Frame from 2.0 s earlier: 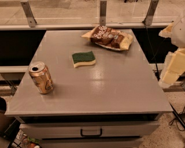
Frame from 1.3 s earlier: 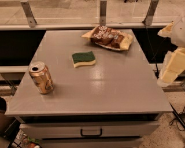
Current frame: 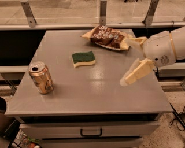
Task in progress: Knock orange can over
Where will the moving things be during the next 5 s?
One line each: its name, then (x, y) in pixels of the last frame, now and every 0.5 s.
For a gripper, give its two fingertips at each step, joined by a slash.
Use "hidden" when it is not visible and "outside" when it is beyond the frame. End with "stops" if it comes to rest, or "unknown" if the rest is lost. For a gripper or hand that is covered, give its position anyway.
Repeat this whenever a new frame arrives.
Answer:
robot gripper: (122, 83)/(126, 41) (108, 82)/(113, 41) (99, 81)/(106, 41) (92, 83)/(101, 44) (80, 87)/(91, 47) (68, 90)/(81, 50) (58, 93)/(71, 52) (51, 93)/(64, 53) (45, 94)/(59, 55) (40, 93)/(54, 59) (38, 87)/(47, 64)

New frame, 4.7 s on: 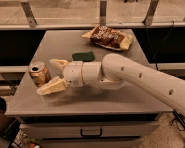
orange soda can: (41, 78) (41, 77) (40, 77) (40, 77) (43, 76) (48, 73) (51, 71) (54, 71) (54, 75) (55, 80) (54, 84)
robot gripper: (39, 92)/(51, 61) (37, 85)/(45, 65) (36, 83)/(42, 67) (35, 83)/(41, 67) (38, 81)/(45, 66) (43, 79)/(49, 64) (45, 77)/(51, 62) (46, 76)/(53, 62) (47, 80)/(53, 67) (47, 86)/(54, 73) (46, 91)/(52, 78)

